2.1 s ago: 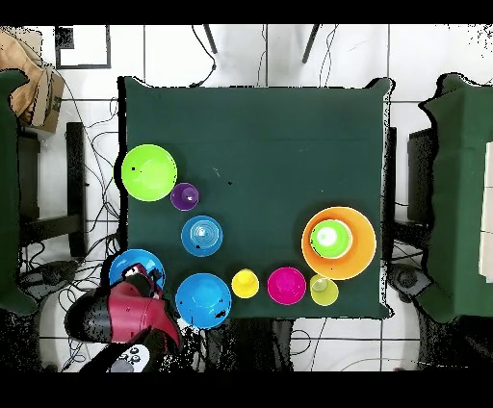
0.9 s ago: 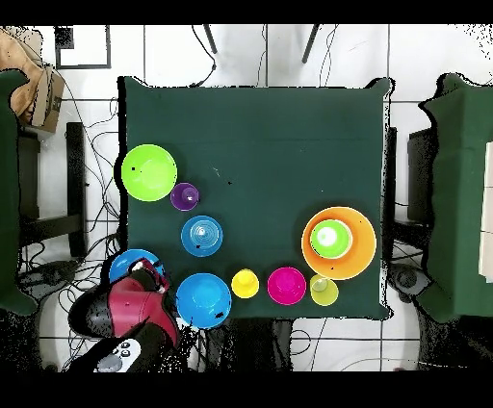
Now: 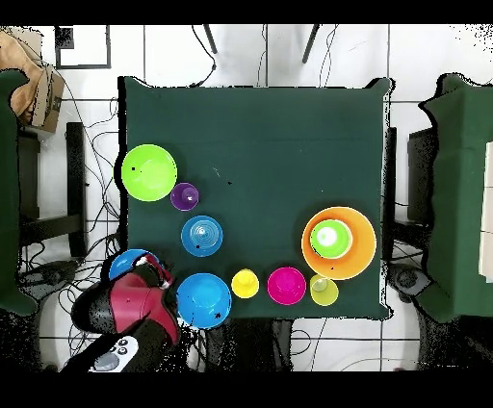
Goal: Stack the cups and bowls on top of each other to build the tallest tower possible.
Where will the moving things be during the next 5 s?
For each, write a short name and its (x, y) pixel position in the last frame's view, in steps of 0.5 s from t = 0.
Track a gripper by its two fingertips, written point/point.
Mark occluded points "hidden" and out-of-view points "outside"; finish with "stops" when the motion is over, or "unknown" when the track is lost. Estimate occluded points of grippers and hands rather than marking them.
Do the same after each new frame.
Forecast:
gripper: (172, 258)/(172, 258) (174, 252)/(174, 252) (167, 237)/(178, 247) (158, 237)/(170, 247) (151, 235)/(164, 241) (141, 233)/(156, 238) (125, 226)/(140, 230) (115, 213)/(132, 217) (117, 219)/(134, 223) (111, 240)/(126, 248) (116, 247)/(127, 258)

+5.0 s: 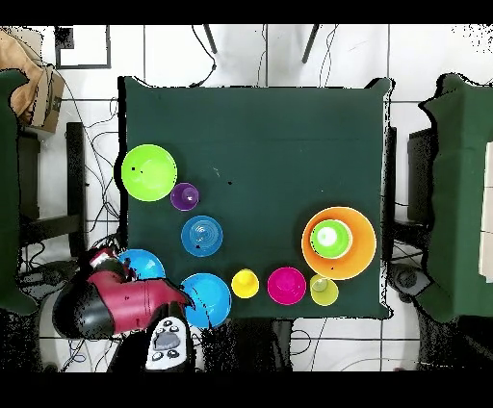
gripper: (116, 247)/(127, 258) (138, 258)/(147, 269) (142, 269)/(150, 280) (130, 256)/(139, 268) (120, 239)/(129, 252) (123, 240)/(131, 253) (129, 242)/(136, 255) (126, 238)/(133, 251) (111, 234)/(118, 248) (111, 224)/(118, 238) (116, 219)/(123, 234)

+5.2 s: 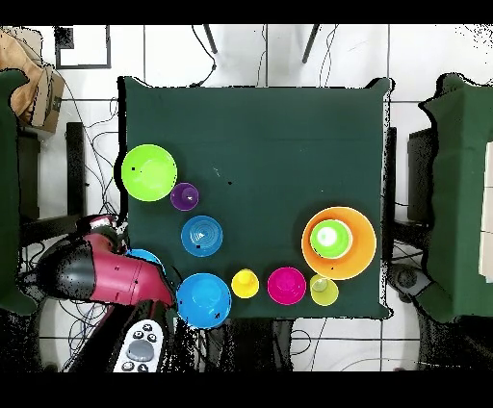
blue bowl: (137, 277) (137, 277) (137, 277) (137, 277) (137, 277) (137, 277) (137, 277) (137, 276) (138, 272) (148, 266) (158, 261)
gripper: (117, 218)/(123, 232) (119, 217)/(125, 232) (120, 220)/(126, 234) (123, 222)/(129, 236) (130, 223)/(136, 237) (132, 229)/(138, 242) (130, 238)/(135, 251) (133, 239)/(139, 251) (139, 235)/(144, 248) (144, 232)/(150, 244) (149, 234)/(150, 236)

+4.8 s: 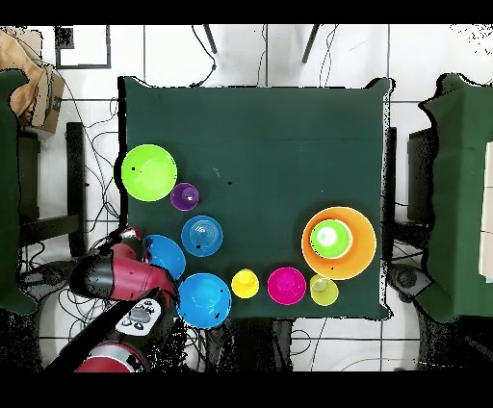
blue bowl: (158, 262) (158, 261) (158, 261) (143, 256) (157, 252) (156, 254) (174, 265) (203, 278) (241, 287) (259, 293) (269, 293)
gripper: (148, 234)/(150, 239) (150, 234)/(151, 236) (150, 233)/(151, 235) (138, 234)/(138, 234) (147, 229)/(147, 229) (148, 235)/(148, 235) (164, 246)/(164, 246) (191, 259)/(191, 259) (236, 268)/(236, 268) (249, 279)/(249, 279) (263, 275)/(263, 275)

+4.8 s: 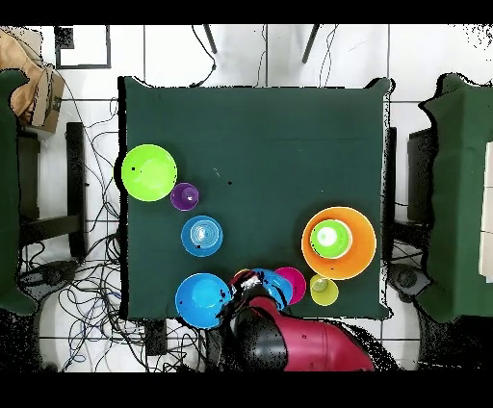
blue bowl: (266, 293) (273, 292) (288, 291) (303, 297) (315, 301) (329, 298) (340, 276) (340, 262) (333, 252) (327, 247) (329, 248)
gripper: (256, 277)/(256, 277) (268, 274)/(268, 274) (284, 271)/(284, 271) (301, 280)/(301, 280) (311, 286)/(311, 286) (324, 278)/(324, 278) (338, 255)/(338, 255) (340, 241)/(340, 241) (326, 230)/(326, 230) (321, 225)/(321, 225) (323, 227)/(323, 227)

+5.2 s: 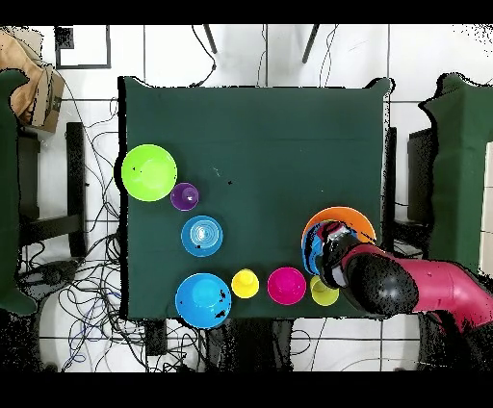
blue bowl: (332, 250) (342, 254) (341, 250) (335, 242) stops
gripper: (327, 230)/(327, 230) (333, 234)/(333, 234) (332, 234)/(341, 245) (318, 236)/(328, 246) (292, 236)/(304, 244) (294, 243)/(306, 252) (272, 230)/(284, 239) (236, 204)/(247, 213) (231, 194)/(242, 204) (239, 195)/(249, 206) (241, 192)/(250, 204)

